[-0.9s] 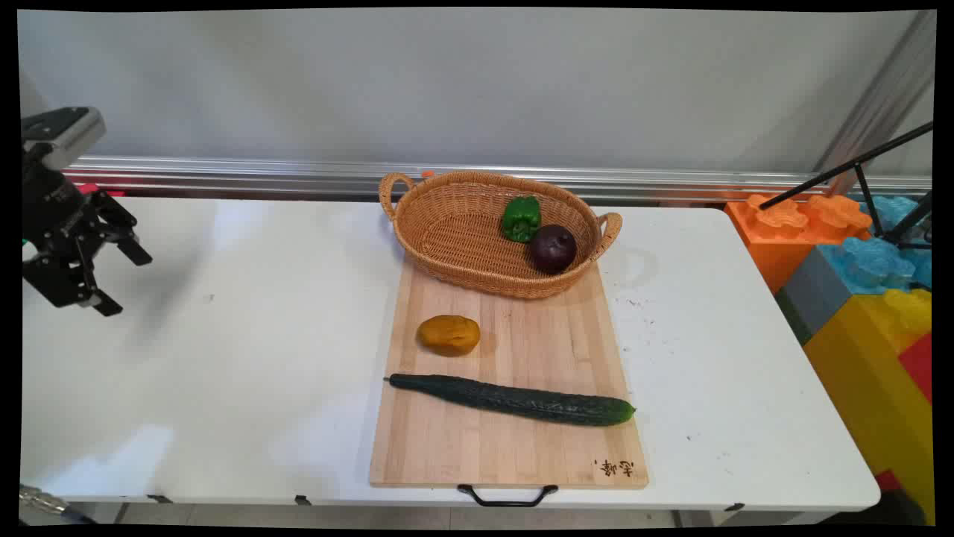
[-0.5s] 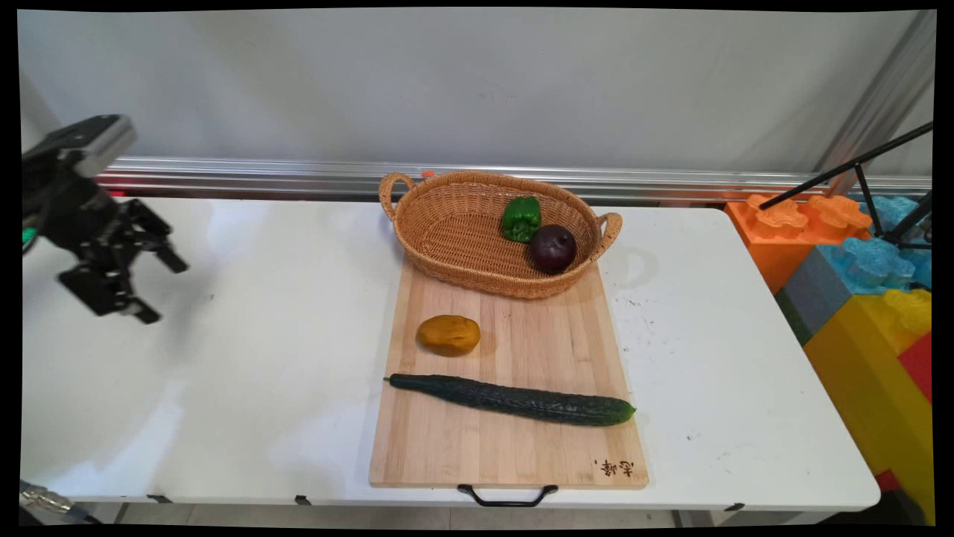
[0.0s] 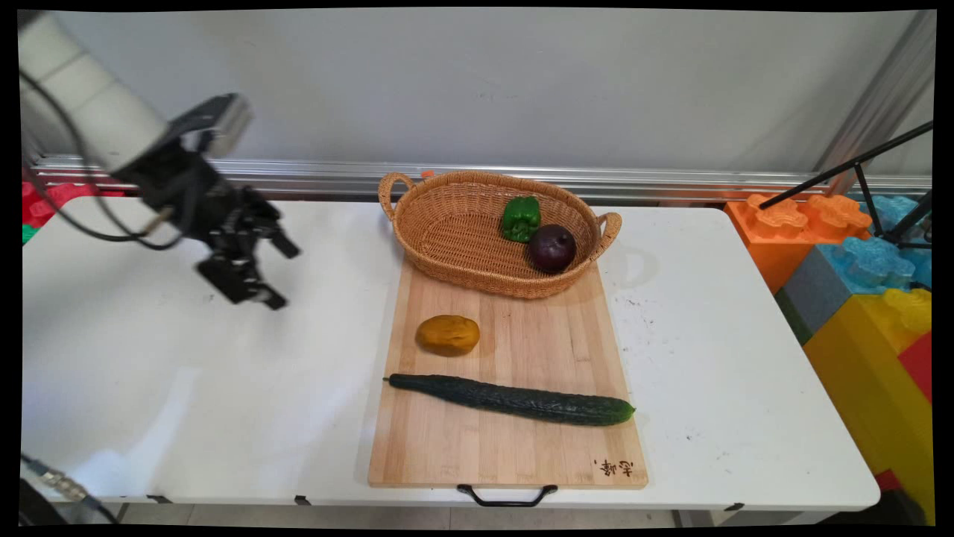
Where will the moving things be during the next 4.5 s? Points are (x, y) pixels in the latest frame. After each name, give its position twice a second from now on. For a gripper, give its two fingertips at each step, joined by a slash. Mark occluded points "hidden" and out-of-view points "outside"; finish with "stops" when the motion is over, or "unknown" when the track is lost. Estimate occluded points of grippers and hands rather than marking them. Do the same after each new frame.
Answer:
yellow potato: (447, 334) (447, 334) (447, 334) (449, 332) (456, 322) (466, 300) (477, 233) (470, 188) (463, 197) (459, 203)
black robot gripper: (282, 304)/(297, 252) (378, 317)/(386, 266) (431, 339)/(437, 291) (451, 353)/(456, 308) (460, 342)/(464, 302) (472, 320)/(472, 283) (486, 254)/(479, 218) (482, 204)/(470, 176) (475, 212)/(463, 183) (471, 216)/(459, 188)

